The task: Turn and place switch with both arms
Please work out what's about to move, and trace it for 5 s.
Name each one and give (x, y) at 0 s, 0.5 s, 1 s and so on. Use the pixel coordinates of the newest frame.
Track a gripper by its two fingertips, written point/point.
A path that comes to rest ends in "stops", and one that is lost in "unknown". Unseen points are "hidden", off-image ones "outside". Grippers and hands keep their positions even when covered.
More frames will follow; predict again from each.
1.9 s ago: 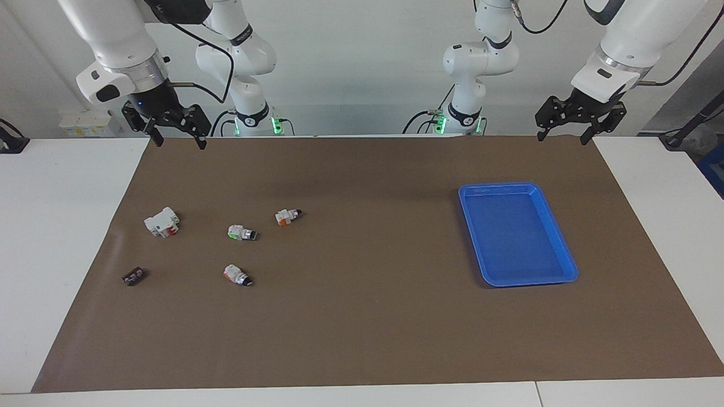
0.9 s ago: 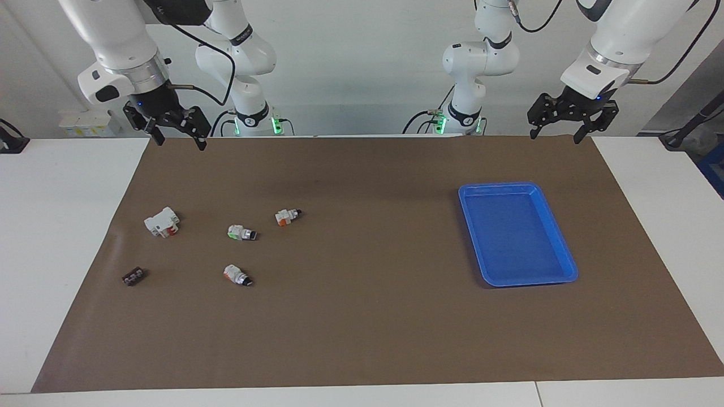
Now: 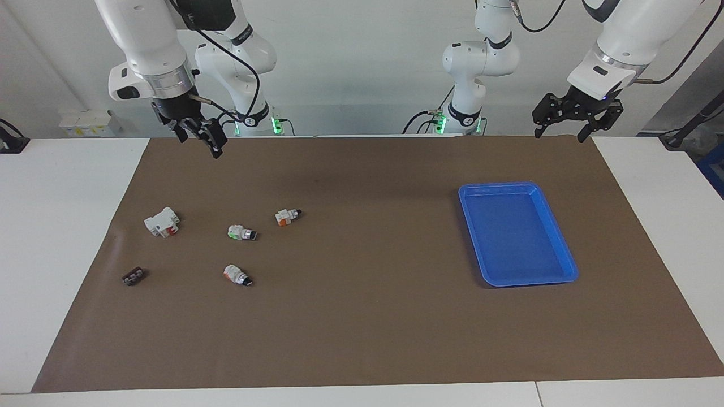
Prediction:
white and orange switch with black knob: (287, 216) (287, 216) (287, 216) (287, 216) (287, 216) (288, 216) (292, 214) (324, 196) (372, 169) (410, 147) (421, 142)
robot's left gripper: (539, 135)/(580, 139) (537, 135)/(578, 138) (537, 135)/(577, 138) (540, 135)/(580, 138) (540, 135)/(580, 138) (540, 135)/(580, 138) (537, 134)/(576, 137) (523, 133)/(561, 135) (496, 135)/(522, 131) (473, 139)/(479, 115) (475, 140)/(463, 109)
robot's right gripper: (186, 141)/(217, 156) (211, 142)/(233, 164) (252, 171)/(263, 197) (278, 199)/(287, 223) (283, 205)/(289, 229) (285, 214)/(289, 231) (289, 214)/(290, 224) (316, 189)/(317, 199) (370, 164)/(373, 173) (410, 147)/(413, 155) (420, 143)/(422, 152)

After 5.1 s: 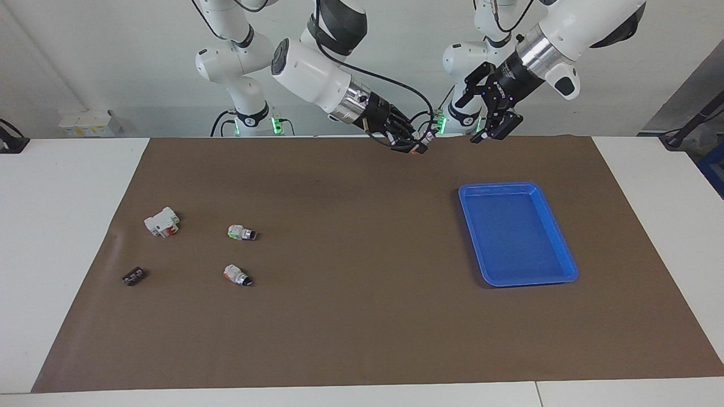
robot's left gripper: (474, 141)/(459, 108) (475, 149)/(450, 117) (463, 143)/(444, 116) (444, 140)/(431, 122) (443, 141)/(431, 125) (439, 135)/(436, 131) (439, 134)/(436, 131) (438, 134)/(437, 131) (436, 133)/(435, 130) stops

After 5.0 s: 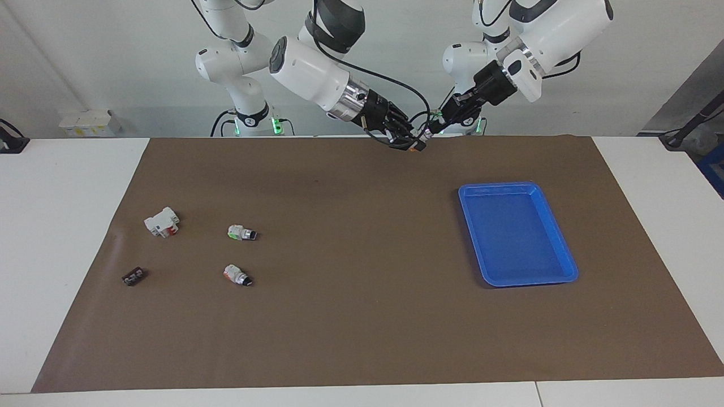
white and orange switch with black knob: (421, 137) (422, 135) (422, 132) (419, 124) (433, 135) (467, 160) (487, 185) (493, 202) stops
robot's left gripper: (433, 130)/(435, 130) (433, 127)/(435, 128) (435, 124)/(437, 126) (430, 116)/(432, 118) (446, 126)/(449, 127) (479, 150)/(482, 151) (500, 181)/(504, 182) (499, 197)/(502, 197) (491, 196)/(510, 198) (498, 178)/(530, 182) (527, 150)/(564, 156)
robot's right gripper: (422, 139)/(424, 148) (422, 137)/(425, 146) (424, 134)/(427, 143) (420, 127)/(426, 147) (386, 120)/(399, 142) (326, 145)/(345, 161) (251, 171)/(280, 181) (187, 181)/(224, 187) (165, 165)/(204, 171) (165, 150)/(204, 156) (167, 150)/(207, 156)

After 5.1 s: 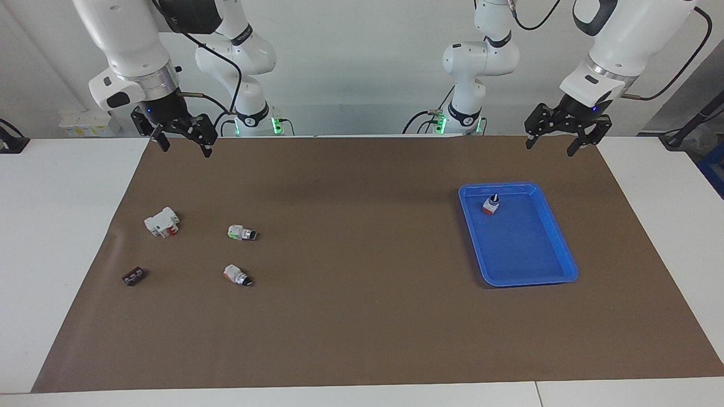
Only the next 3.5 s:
robot's left gripper: (530, 147)/(569, 153) (526, 141)/(567, 144) (530, 132)/(569, 134) (533, 132)/(572, 133) (536, 132)/(575, 133) (541, 132)/(579, 132) (543, 132)/(581, 131) unknown

